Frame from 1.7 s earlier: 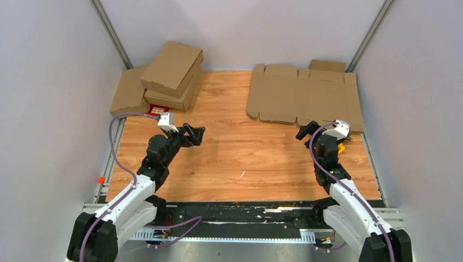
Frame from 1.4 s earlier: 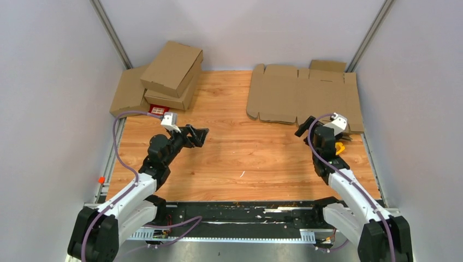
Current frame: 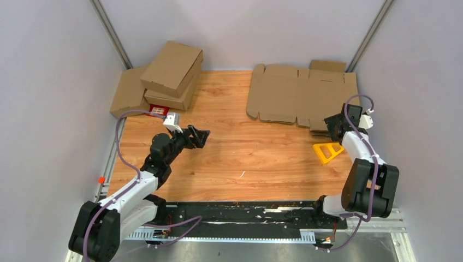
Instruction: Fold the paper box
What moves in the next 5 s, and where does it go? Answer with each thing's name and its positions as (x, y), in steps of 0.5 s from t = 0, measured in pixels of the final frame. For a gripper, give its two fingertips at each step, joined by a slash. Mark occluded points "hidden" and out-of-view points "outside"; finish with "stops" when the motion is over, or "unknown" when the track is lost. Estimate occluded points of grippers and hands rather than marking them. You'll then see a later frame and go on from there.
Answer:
brown cardboard box blank: (305, 96) (305, 96) (305, 96) (304, 93) (304, 89) (286, 97) (275, 109) stops
stack of flat cardboard blanks: (305, 98) (305, 98) (305, 98) (304, 98) (303, 98) (292, 101) (284, 105) stops
robot's left gripper: (193, 129)/(208, 130) (194, 129)/(208, 130) (194, 130)/(209, 131) (194, 129)/(209, 130) (184, 130)/(199, 127) (184, 133)/(200, 129) (188, 140)/(204, 136) (203, 134)/(216, 130) (207, 130)/(220, 128) (208, 133)/(221, 129) (217, 134)/(228, 129)
robot's right gripper: (327, 122)/(331, 131) (331, 121)/(334, 130) (331, 123)/(333, 131) (333, 128)/(333, 129) (328, 111)/(328, 112) (285, 135)/(285, 135) (285, 154)/(286, 155) (297, 128)/(298, 128) (301, 88)/(302, 89) (281, 124)/(297, 130) (277, 127)/(292, 131)

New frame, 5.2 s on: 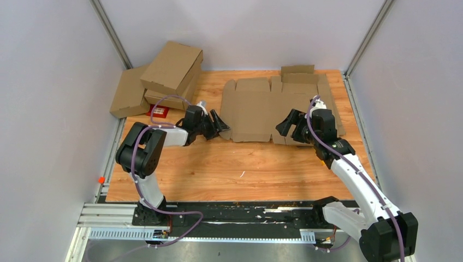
brown cardboard box blank: (279, 109) (276, 105) (274, 101) (236, 105) (219, 118) (213, 117) (214, 119) (213, 121) (214, 123) (231, 121) (228, 125)
stack of flat cardboard blanks: (281, 106) (281, 106) (281, 106) (281, 106) (281, 106) (281, 106) (281, 106) (281, 106) (282, 106) (298, 106) (306, 106)
robot's left gripper: (222, 133)/(230, 128) (228, 129)/(228, 129) (240, 108)/(240, 108) (197, 124)/(197, 124) (176, 147)/(176, 147) (169, 142)/(169, 142) (172, 144)/(172, 144) (168, 144)/(168, 144) (173, 144)/(173, 144) (190, 143)/(190, 143) (189, 139)/(195, 140)
robot's right gripper: (277, 127)/(293, 131) (278, 128)/(294, 132) (285, 125)/(302, 130) (289, 126)/(307, 131) (285, 131)/(305, 136) (269, 124)/(286, 128) (259, 119)/(273, 122) (251, 121)/(262, 123) (255, 127)/(255, 127) (274, 125)/(275, 125) (275, 127)/(276, 128)

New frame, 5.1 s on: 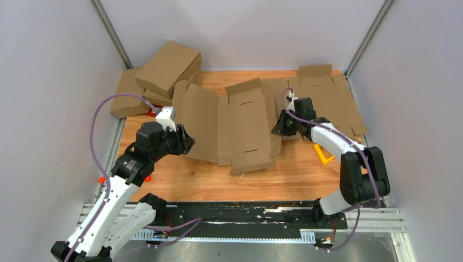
brown cardboard box blank: (227, 125) (229, 131) (229, 130) (229, 127) (230, 120) (241, 121) (248, 120) (257, 118) (262, 113) (256, 114) (249, 118)
robot's left gripper: (187, 140)/(195, 141) (174, 143)/(191, 142) (164, 132)/(183, 130) (183, 132)/(183, 132) (193, 122)/(193, 122) (203, 131)/(203, 131) (202, 138)/(202, 138) (218, 128)/(218, 128) (223, 129)/(223, 129) (212, 132)/(212, 132) (197, 134)/(197, 134)
robot's right gripper: (274, 131)/(274, 131) (272, 135)/(282, 137) (268, 129)/(277, 130) (271, 127)/(273, 127) (270, 118)/(272, 118) (276, 130)/(280, 130) (279, 129)/(282, 129) (293, 126)/(296, 126) (293, 124)/(296, 125) (296, 128)/(299, 129) (299, 129)/(301, 130)

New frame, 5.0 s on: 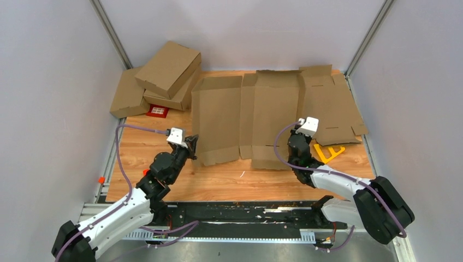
brown cardboard box blank: (249, 119) (255, 118) (264, 119) (266, 119) (266, 119) (264, 119) (263, 119) (262, 118) (260, 116) (257, 114) (257, 113)
robot's left gripper: (197, 135)/(197, 135) (211, 136)/(211, 136) (223, 145)/(223, 145) (231, 150)/(231, 150) (232, 154)/(232, 154) stops
robot's right gripper: (299, 129)/(301, 130) (299, 130)/(301, 130) (298, 134)/(300, 134) (290, 136)/(292, 136) (283, 143)/(286, 143) (273, 145)/(284, 144) (262, 152)/(280, 146) (260, 155)/(278, 147) (261, 153)/(278, 145) (267, 144)/(277, 141) (265, 138)/(281, 135)

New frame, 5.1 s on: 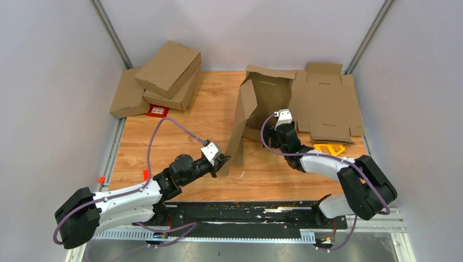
robot's right gripper: (264, 135)/(281, 133) (263, 133)/(279, 131) (263, 132)/(279, 131) (263, 130)/(279, 129) (265, 133)/(282, 132) (265, 131)/(282, 131) (265, 132)/(285, 132) (268, 130)/(288, 130) (272, 141)/(293, 141) (270, 148)/(279, 146) (266, 136)/(267, 136)

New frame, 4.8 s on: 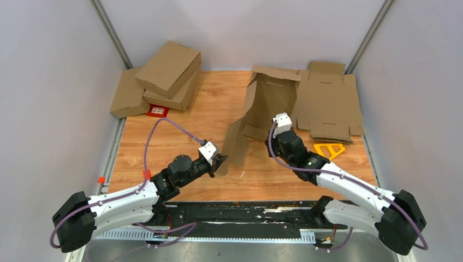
brown cardboard box blank: (260, 113) (260, 113) (260, 113) (259, 113) (259, 113) (258, 112) (258, 112) (259, 112) (260, 111) (236, 113) (232, 120)
robot's left gripper: (227, 156)/(227, 156) (227, 156)/(227, 156) (227, 156)/(227, 156) (227, 156)/(227, 156) (226, 155)/(226, 155) (226, 155)/(226, 155) (226, 155)/(226, 155) (226, 155)/(226, 155) (225, 155)/(225, 155) (211, 150)/(211, 150) (202, 147)/(202, 147)
robot's right gripper: (266, 142)/(267, 141) (261, 132)/(262, 132) (256, 132)/(257, 131) (257, 132)/(258, 132) (257, 129)/(257, 129) (260, 127)/(261, 127) (266, 131)/(266, 131) (266, 129)/(267, 129) (258, 127)/(259, 126) (272, 126)/(285, 122) (272, 137)/(292, 133)

